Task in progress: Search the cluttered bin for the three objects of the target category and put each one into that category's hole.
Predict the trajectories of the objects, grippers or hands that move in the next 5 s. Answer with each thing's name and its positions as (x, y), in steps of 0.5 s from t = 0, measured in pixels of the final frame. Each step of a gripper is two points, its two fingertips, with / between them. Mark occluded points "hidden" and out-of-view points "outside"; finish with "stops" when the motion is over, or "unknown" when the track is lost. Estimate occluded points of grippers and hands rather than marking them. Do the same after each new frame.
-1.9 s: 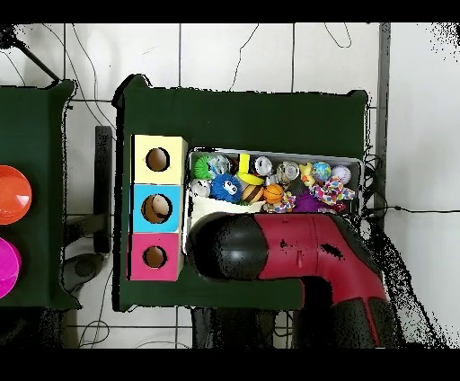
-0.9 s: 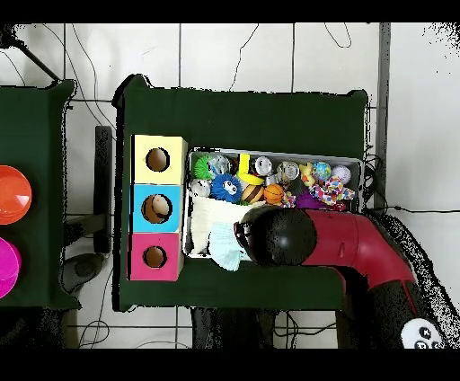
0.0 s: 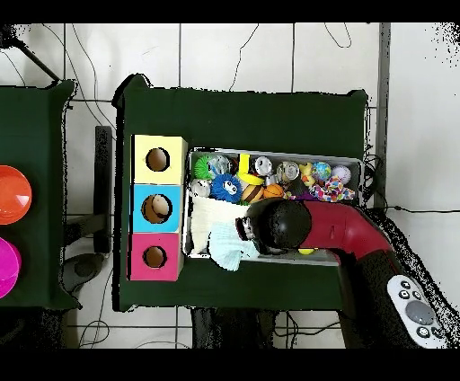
gripper: (248, 227)/(262, 222) (253, 211)/(268, 206) (263, 197)/(278, 193) (272, 188)/(287, 184) (279, 176)/(294, 171) (285, 171)/(299, 167) (291, 170)/(305, 166) (295, 170)/(309, 166) (304, 161)/(319, 157) (309, 155)/(324, 151) (306, 160)/(320, 156)

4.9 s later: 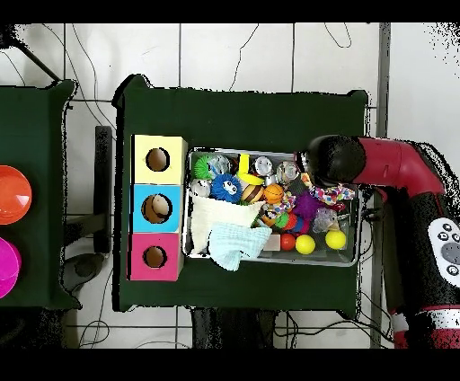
gripper: (307, 158)/(321, 154) (305, 164)/(319, 159) (312, 162)/(326, 157) (317, 163)/(331, 158) (322, 168)/(336, 163) (320, 177)/(334, 172) (316, 183)/(329, 178) (315, 184)/(328, 179) (313, 187)/(326, 182) (310, 196)/(322, 192) (321, 197)/(321, 197)

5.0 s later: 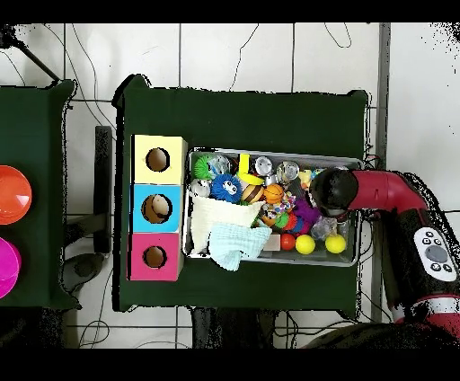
yellow plush toy: (308, 180) (310, 185) (318, 197) (328, 209) hidden hidden hidden hidden hidden hidden (265, 218)
blue globe ball: (321, 175) (321, 177) (320, 178) (306, 175) stops
gripper: (321, 197)/(321, 197) (325, 202)/(325, 202) (332, 209)/(332, 209) (336, 213)/(336, 213) (332, 217)/(332, 217) (321, 219)/(321, 219) (314, 218)/(314, 218) (308, 217)/(308, 217) (295, 216)/(295, 216) (287, 220)/(287, 220) (283, 222)/(287, 220)

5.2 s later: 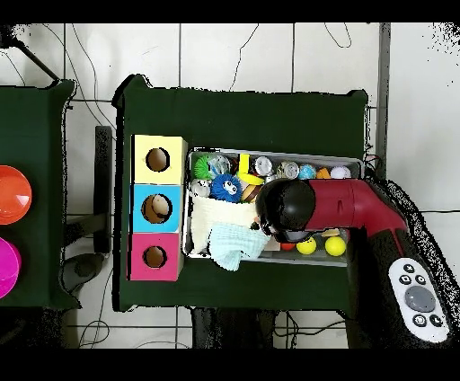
gripper: (278, 224)/(292, 218) (276, 224)/(291, 218) (276, 224)/(290, 218) (277, 216)/(292, 211) (271, 209)/(285, 204) (250, 214)/(264, 209) (244, 218)/(258, 213) (249, 217)/(264, 212) (252, 217)/(267, 213) (251, 215)/(266, 211) (249, 215)/(263, 211)

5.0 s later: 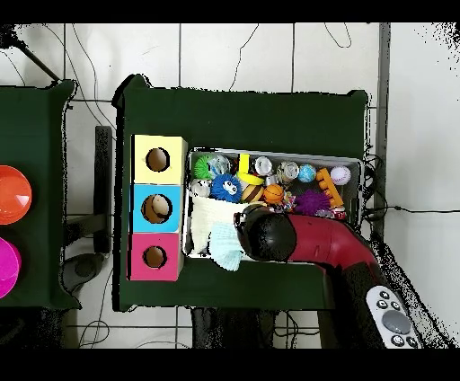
gripper: (249, 215)/(263, 211) (250, 210)/(264, 206) (255, 204)/(269, 200) (257, 199)/(272, 195) (260, 201)/(274, 197) (263, 201)/(277, 198) (263, 201)/(277, 198) (261, 206)/(274, 203) (261, 207)/(268, 206) (266, 203)/(268, 202) (262, 201)/(276, 198)

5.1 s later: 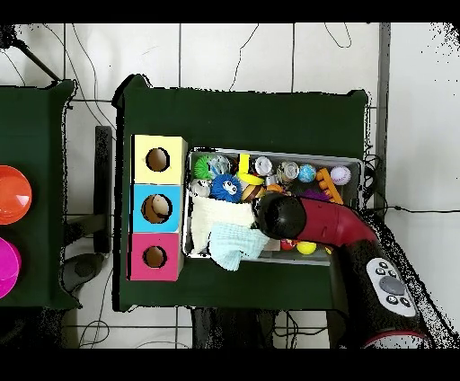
gripper: (265, 202)/(278, 199) (277, 210)/(291, 207) (284, 213)/(298, 211) (275, 219)/(289, 218) (267, 226)/(281, 226) (263, 228)/(277, 228) (264, 224)/(278, 225) (265, 218)/(279, 220) stops

